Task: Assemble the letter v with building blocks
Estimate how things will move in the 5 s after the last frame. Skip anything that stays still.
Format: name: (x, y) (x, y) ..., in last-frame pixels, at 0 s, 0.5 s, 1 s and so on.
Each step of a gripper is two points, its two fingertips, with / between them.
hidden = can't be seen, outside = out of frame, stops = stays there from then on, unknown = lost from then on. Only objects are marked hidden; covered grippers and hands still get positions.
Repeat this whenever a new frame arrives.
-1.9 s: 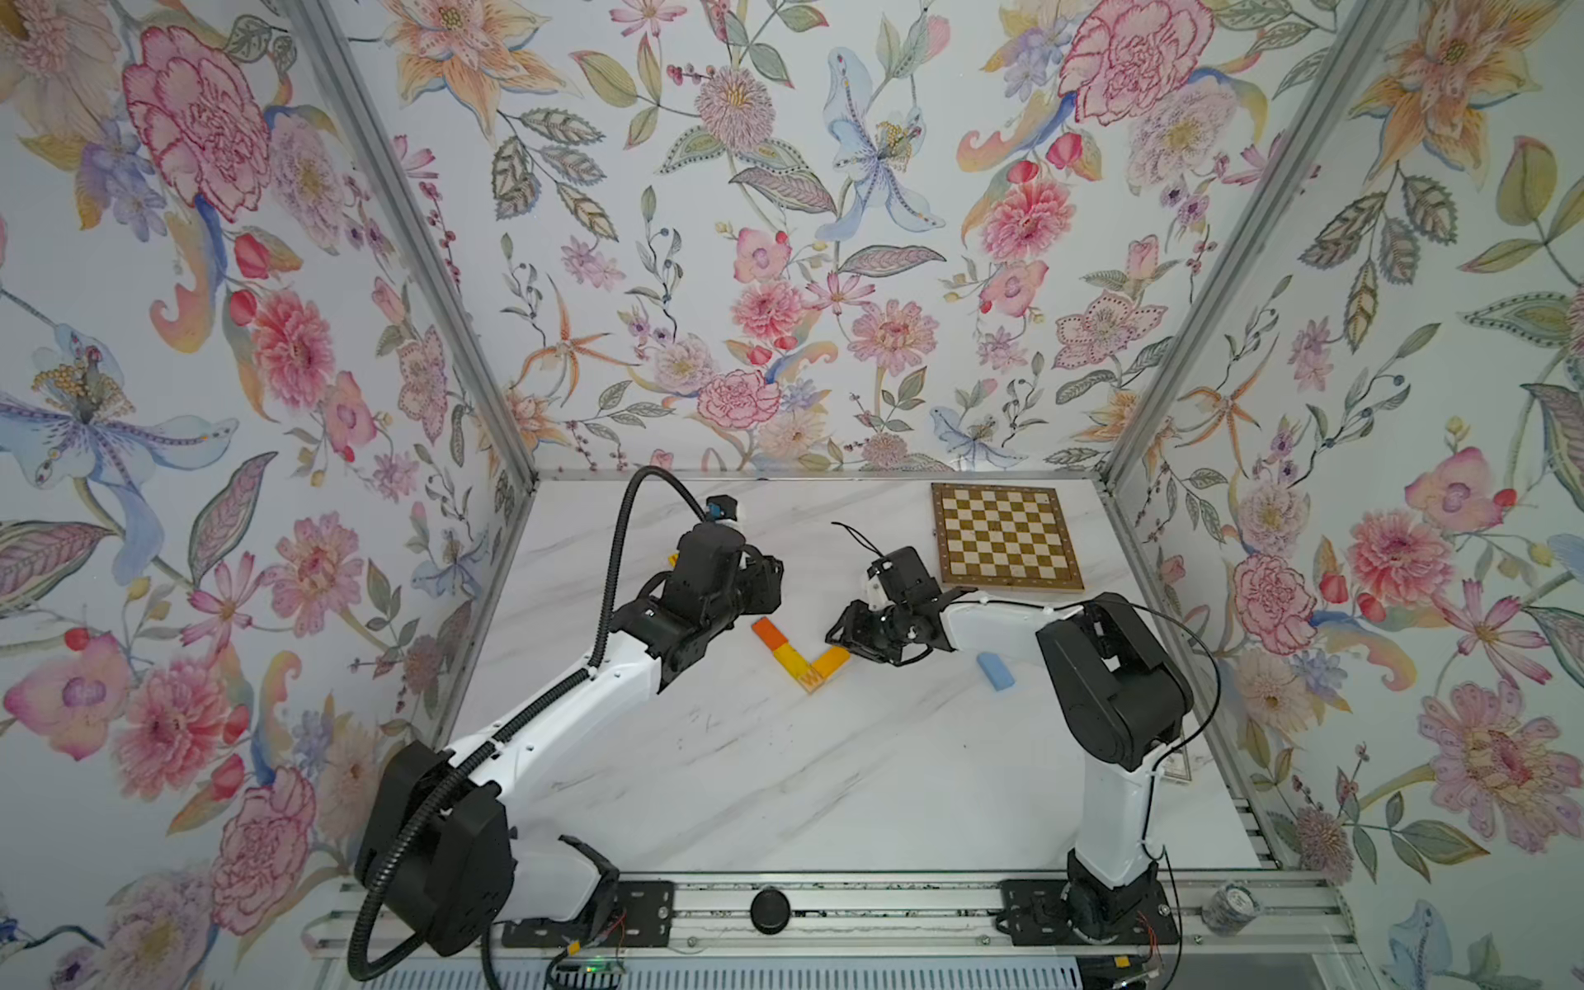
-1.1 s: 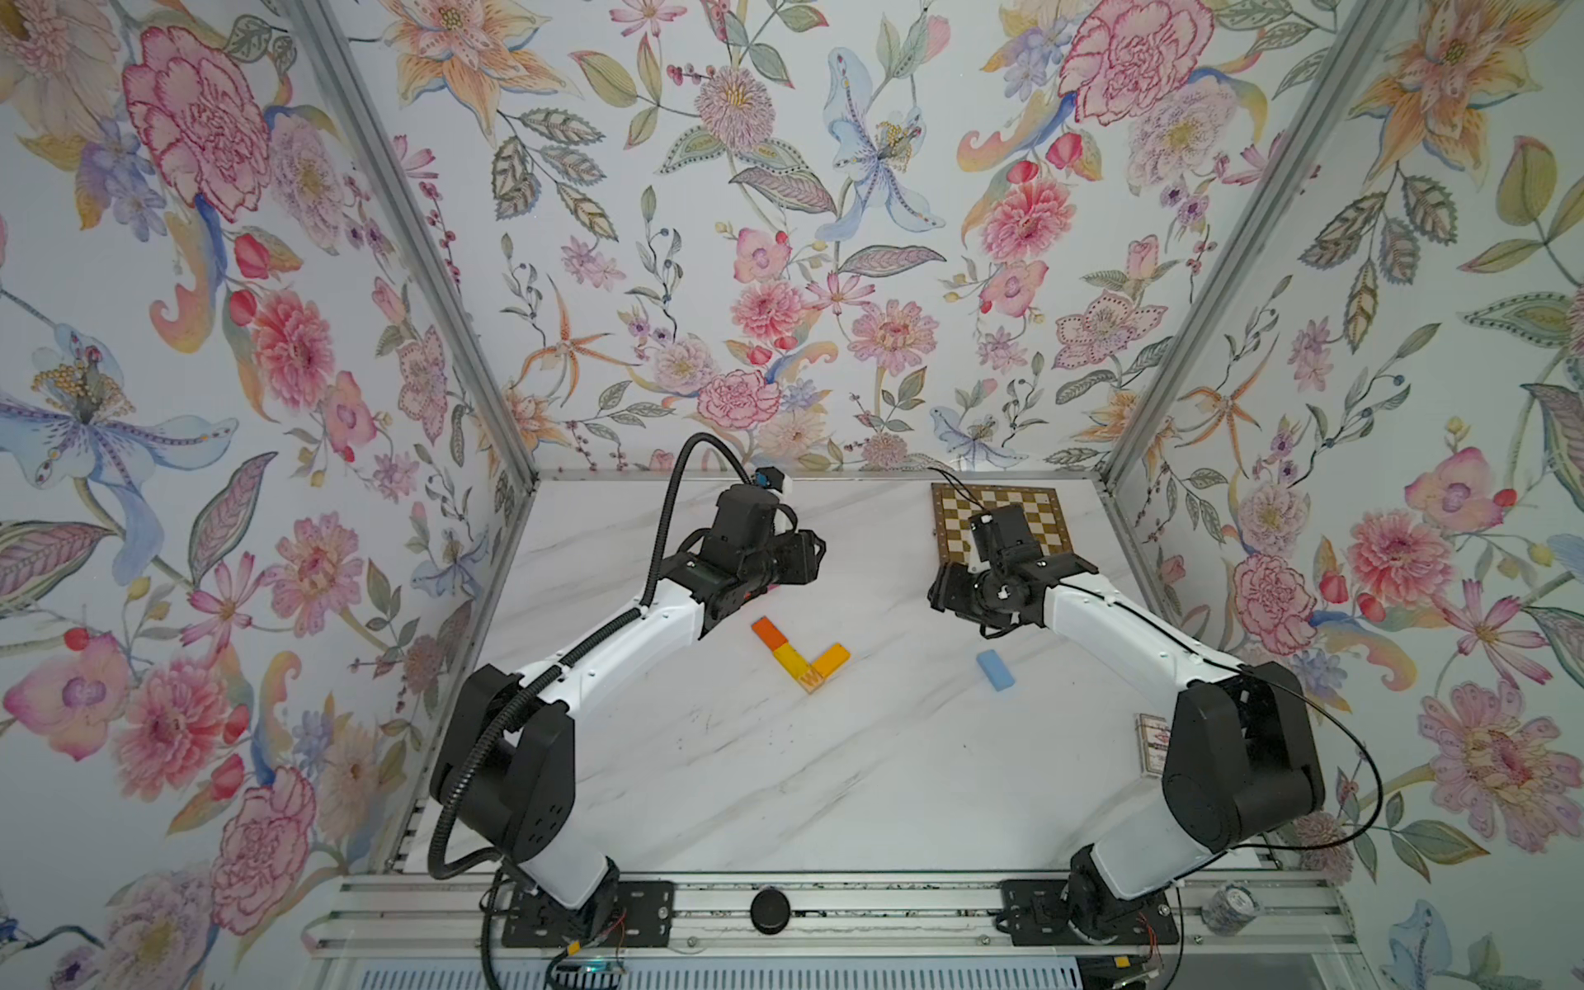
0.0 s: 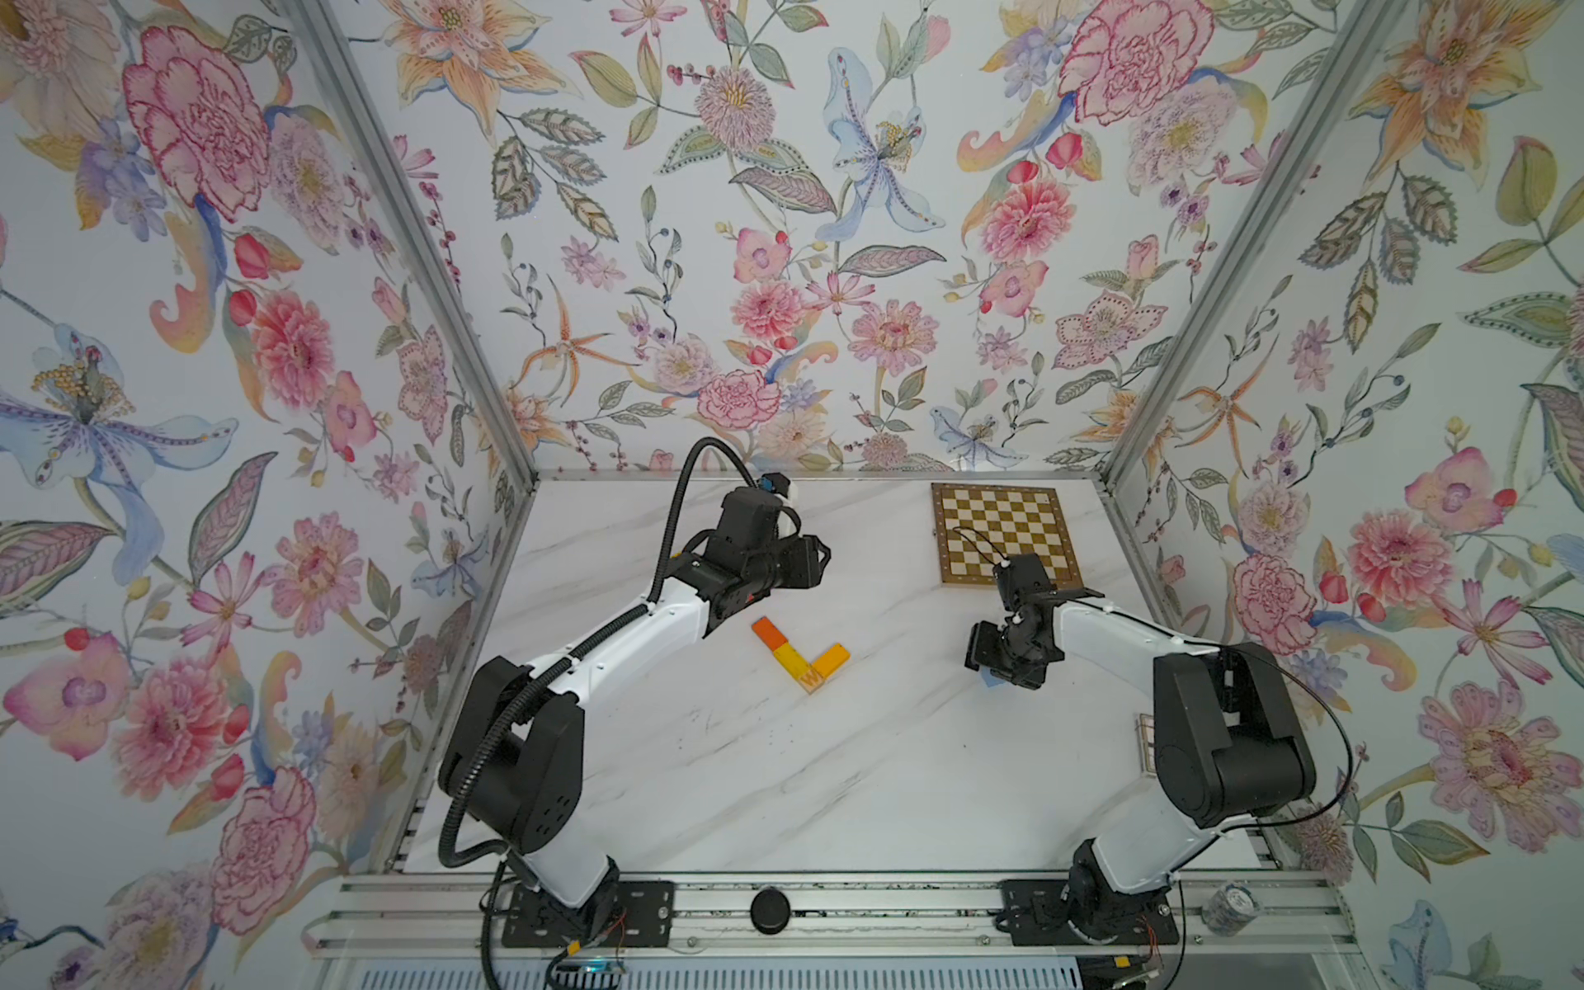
light blue block: (995, 671) (990, 671) (954, 663) (918, 654) (890, 645) (875, 635) stops
robot's left gripper: (800, 553)/(828, 553) (800, 553)/(828, 553) (798, 558)/(825, 558) (785, 563)/(813, 563) (776, 564)/(804, 564) (773, 561)/(802, 561) (778, 558)/(808, 559) (824, 560)/(854, 563) (863, 602)/(891, 612) (864, 612)/(891, 624) (864, 616)/(889, 628)
robot's right gripper: (968, 664)/(1005, 677) (970, 670)/(989, 678) (947, 657)/(961, 664) (897, 648)/(910, 655) (875, 637)/(887, 644) (858, 622)/(878, 636) (867, 596)/(893, 617) (948, 601)/(975, 627) (976, 622)/(1003, 650) stops

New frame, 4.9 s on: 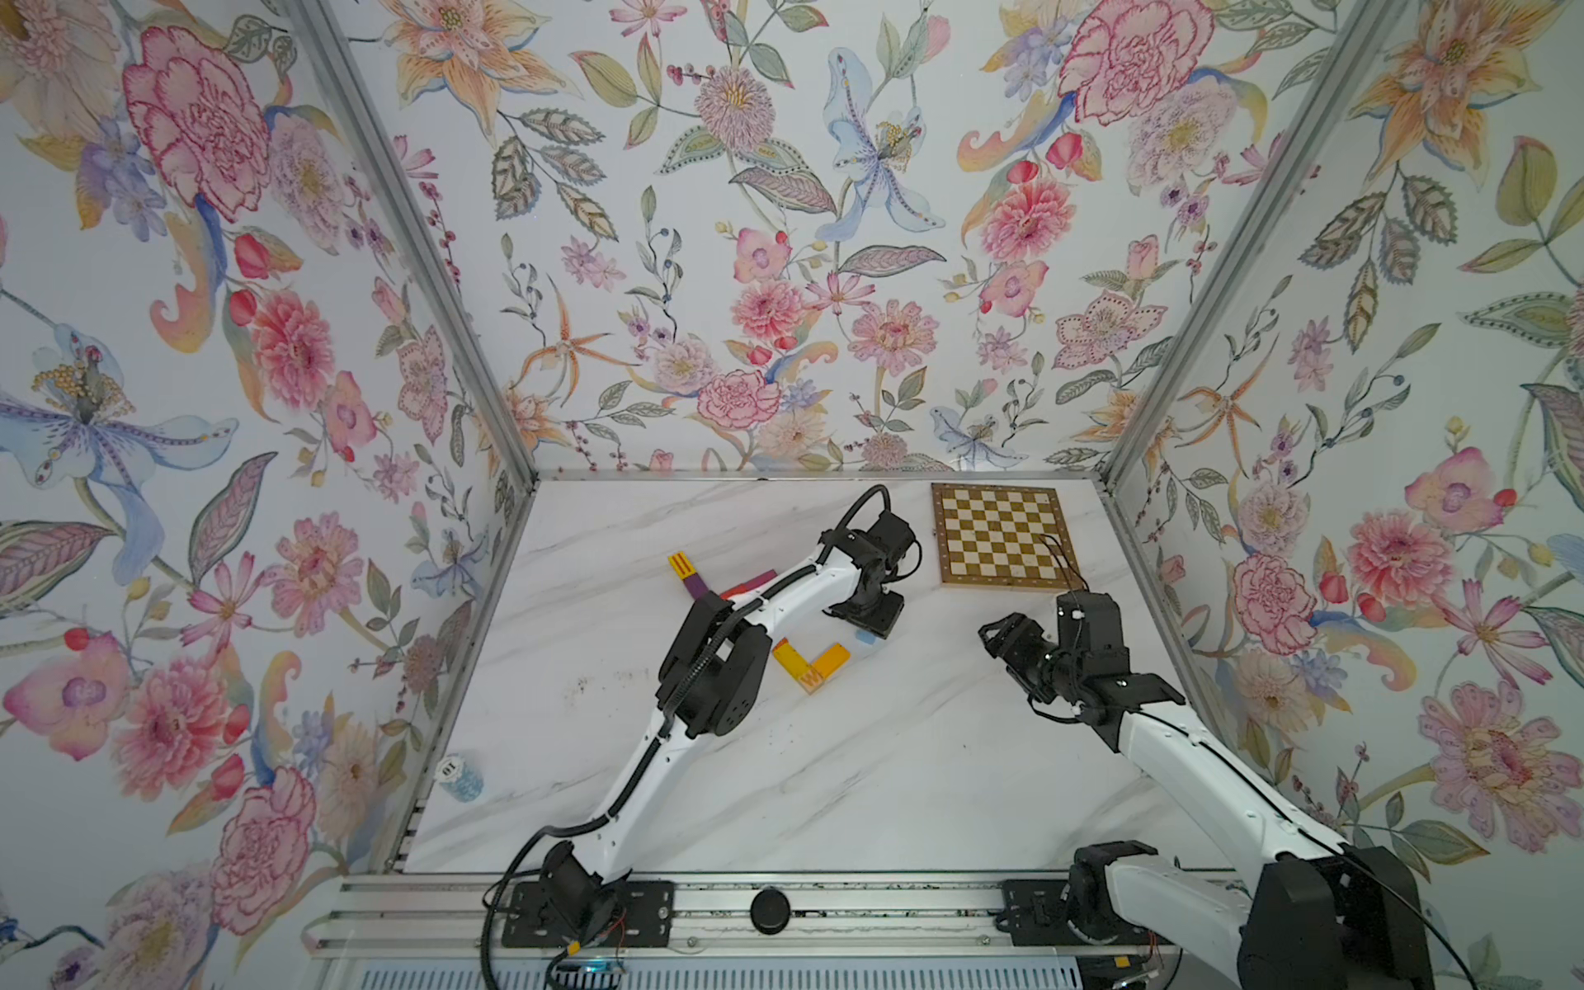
robot's left gripper: (861, 617)/(888, 630) (864, 620)/(881, 629) (865, 622)/(878, 631) (861, 627)/(874, 638) (858, 631)/(870, 642) (854, 631)/(868, 644) (844, 626)/(870, 651) (854, 591)/(891, 624) (819, 510)/(863, 526) (732, 516)/(777, 519) (680, 544)/(725, 540)
robot's right gripper: (982, 631)/(1008, 659) (981, 633)/(1007, 660) (979, 634)/(1004, 661) (975, 634)/(1000, 661) (971, 635)/(996, 661) (965, 637)/(990, 664) (963, 638)/(988, 665) (963, 628)/(988, 655) (953, 606)/(979, 631) (908, 583)/(938, 602) (887, 590)/(918, 605)

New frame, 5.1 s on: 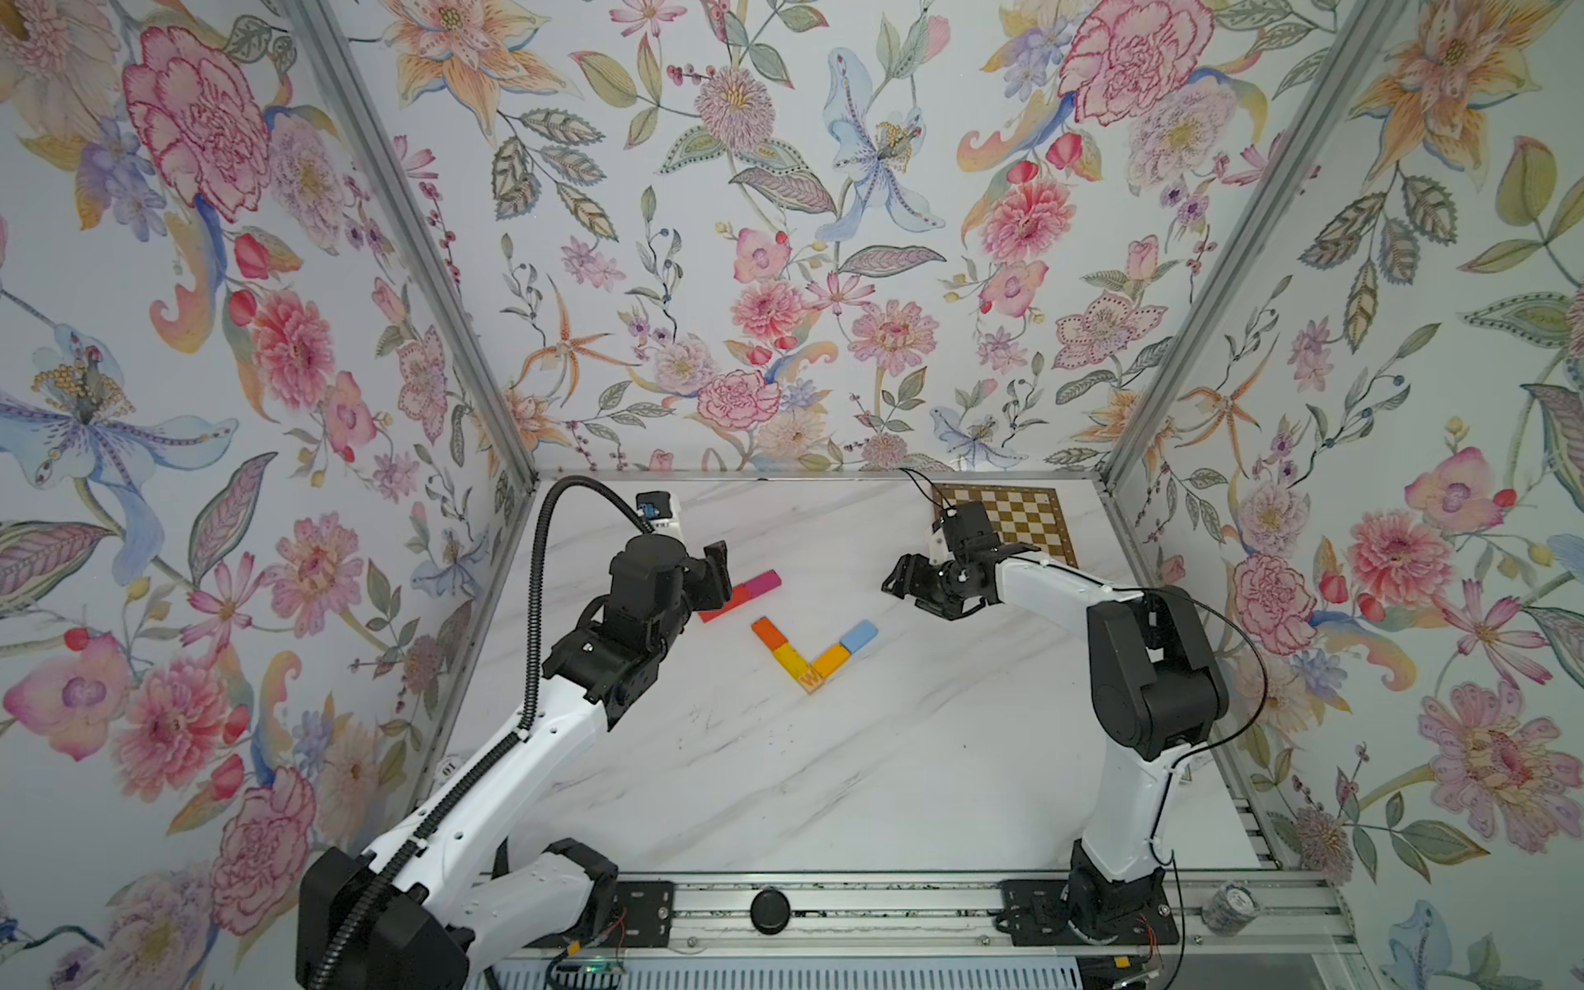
robot's left gripper: (678, 550)/(723, 546) (670, 562)/(714, 556) (670, 563)/(713, 556) (671, 566)/(714, 558) (671, 566)/(714, 558) (672, 569)/(714, 561) (672, 570)/(714, 562) (672, 570)/(714, 563) (670, 571)/(715, 562) (660, 568)/(717, 558) (598, 540)/(669, 527)
robot's right gripper: (883, 588)/(914, 602) (857, 597)/(887, 609) (848, 604)/(877, 615) (842, 609)/(870, 619) (842, 613)/(867, 622) (843, 615)/(866, 623) (844, 616)/(865, 623) (845, 616)/(865, 623) (840, 612)/(867, 621) (853, 602)/(886, 613) (947, 543)/(995, 562)

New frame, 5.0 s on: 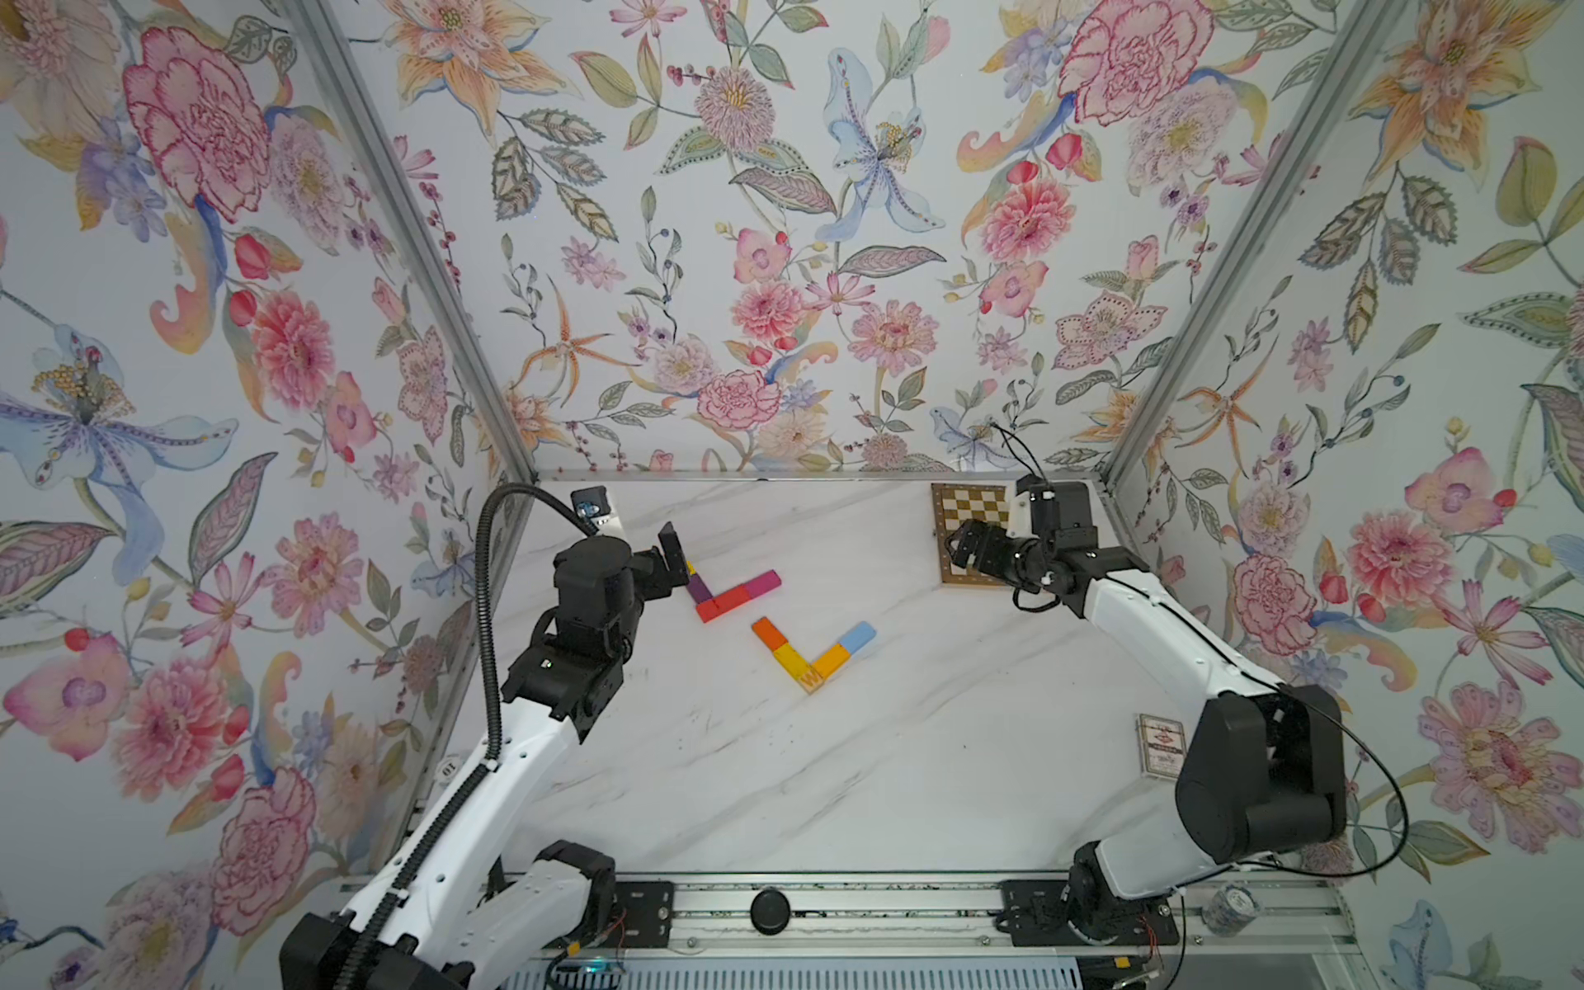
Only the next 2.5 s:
robot's left gripper: (598, 540)/(669, 527) (516, 574)/(584, 548) (533, 629)/(592, 605) (550, 630)/(613, 613) (559, 612)/(622, 598) (560, 612)/(623, 598)
robot's right gripper: (947, 543)/(995, 562) (1038, 566)/(1099, 586) (1053, 602)/(1117, 620) (1041, 611)/(1102, 625) stops

